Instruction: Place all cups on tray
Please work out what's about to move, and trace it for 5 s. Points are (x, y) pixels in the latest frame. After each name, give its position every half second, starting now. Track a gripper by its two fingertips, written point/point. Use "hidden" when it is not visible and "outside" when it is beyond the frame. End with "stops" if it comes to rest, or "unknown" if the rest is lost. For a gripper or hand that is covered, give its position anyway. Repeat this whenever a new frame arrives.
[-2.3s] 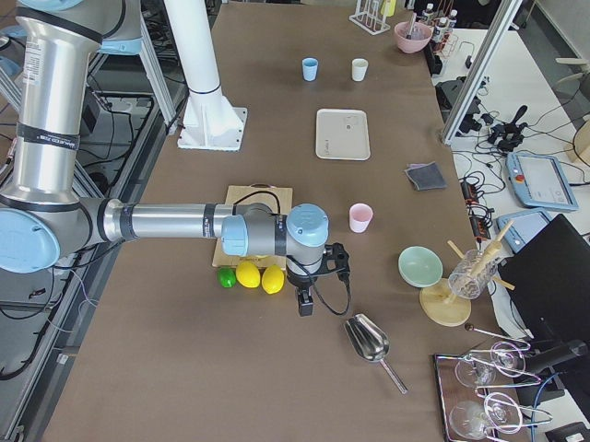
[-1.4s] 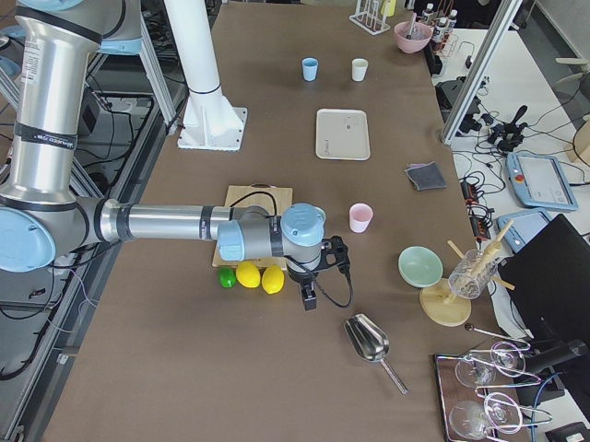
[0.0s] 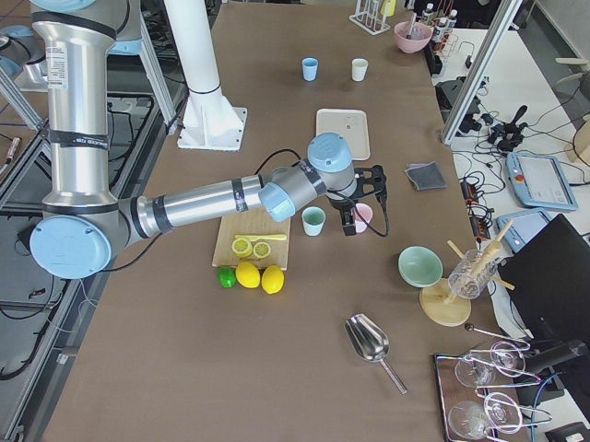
blue cup: (310, 69) (310, 69) (310, 69) (310, 69) (310, 69) (310, 70) (321, 81) (331, 93) (334, 101) (331, 106) (329, 111)
robot's left gripper: outside (331, 18)/(328, 21) (325, 41)/(322, 46) (318, 52)/(315, 57) (313, 56)/(309, 61) (310, 64)/(309, 65) (311, 67)/(311, 67) (328, 84)/(328, 84) (338, 98)/(338, 98) (330, 104)/(330, 105) (339, 87)/(337, 94)
robot's right gripper: (348, 202)/(352, 231) (350, 192)/(351, 217) stops

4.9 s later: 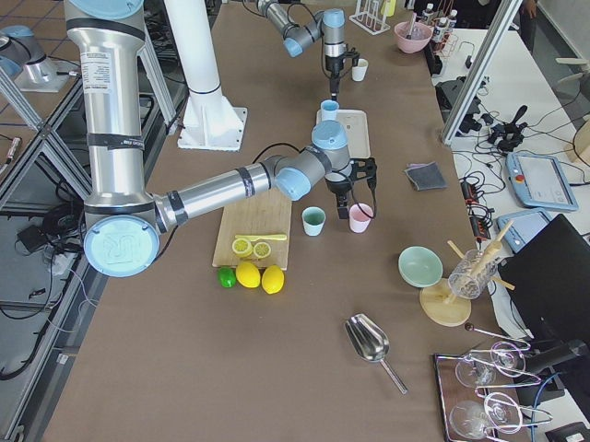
cream cup: (360, 70) (360, 70) (360, 70) (359, 70) (357, 70) (356, 70) (361, 70) (358, 85) (355, 101) (353, 113) (353, 113)
robot's left gripper: (336, 92)/(334, 98) (358, 54)/(355, 62) (367, 44)/(362, 54) (367, 51)/(361, 60) (361, 58)/(355, 67) (357, 68)/(354, 71) (362, 68)/(362, 68) (360, 79)/(360, 79) (352, 100)/(352, 100) (352, 101)/(352, 105) (360, 78)/(360, 86)

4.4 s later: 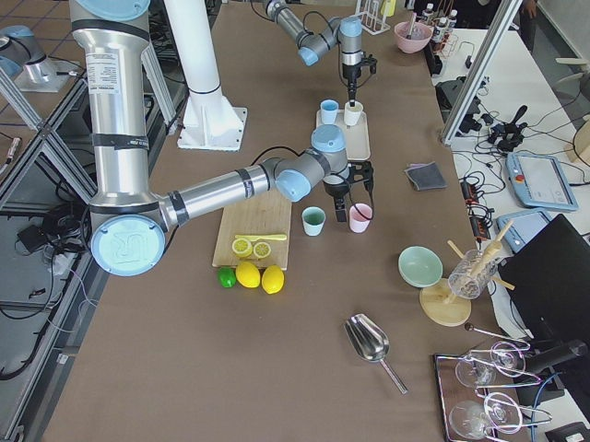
green cup: (313, 221) (313, 221) (313, 221) (313, 221) (313, 221) (320, 196) (329, 167) (333, 148) (332, 142) stops
robot's left gripper: (352, 102)/(352, 104) (358, 86)/(358, 95) (367, 39)/(364, 48) (367, 28)/(363, 37) (367, 28)/(363, 37) (366, 29)/(363, 37) (366, 30)/(362, 38) (365, 31)/(362, 40) (364, 33)/(361, 41) (363, 33)/(359, 42) (355, 43)/(350, 51)
robot's right gripper: (342, 197)/(344, 220) (340, 198)/(342, 221) (325, 206)/(326, 228) (311, 214)/(313, 235) (318, 222)/(319, 238) (319, 221)/(319, 224) (331, 181)/(331, 182) (335, 145)/(335, 146) (333, 138)/(332, 142) (345, 128)/(343, 144) (364, 152)/(368, 172)

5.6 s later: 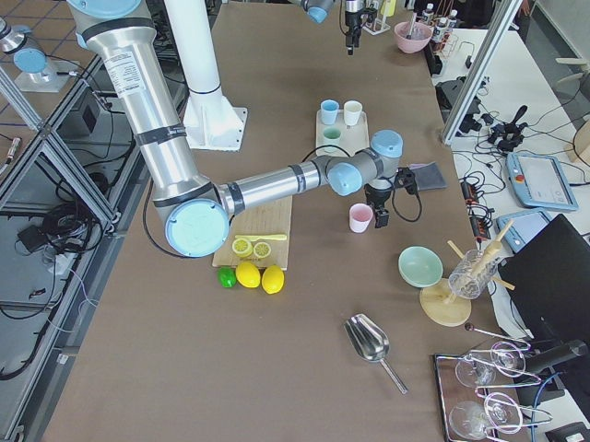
pink cup: (360, 217) (360, 216) (359, 215) (356, 198) (352, 168) (348, 137) (348, 133) (348, 136) stops
robot's left gripper: (355, 45)/(349, 52) (355, 45)/(349, 52) (355, 45)/(350, 52) (355, 45)/(349, 52) (354, 45)/(348, 52) (352, 45)/(346, 52) (351, 45)/(344, 52) (347, 43)/(341, 50) (338, 12)/(333, 18) outside outside
robot's right gripper: (369, 203)/(377, 224) (364, 214)/(371, 234) (359, 217)/(364, 232) (362, 208)/(363, 209) (358, 159)/(358, 160) (348, 135)/(347, 135) (349, 133)/(348, 139) (362, 122)/(362, 139) (373, 146)/(378, 166) (361, 188)/(370, 212) (318, 255)/(323, 284)

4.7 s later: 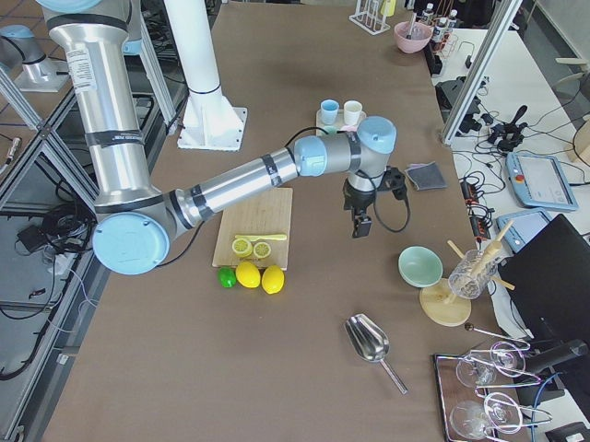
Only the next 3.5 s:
robot's right gripper: (346, 212)/(355, 237) (309, 272)/(311, 302) (306, 278)/(307, 309) (309, 273)/(311, 304) (312, 270)/(314, 301) stops

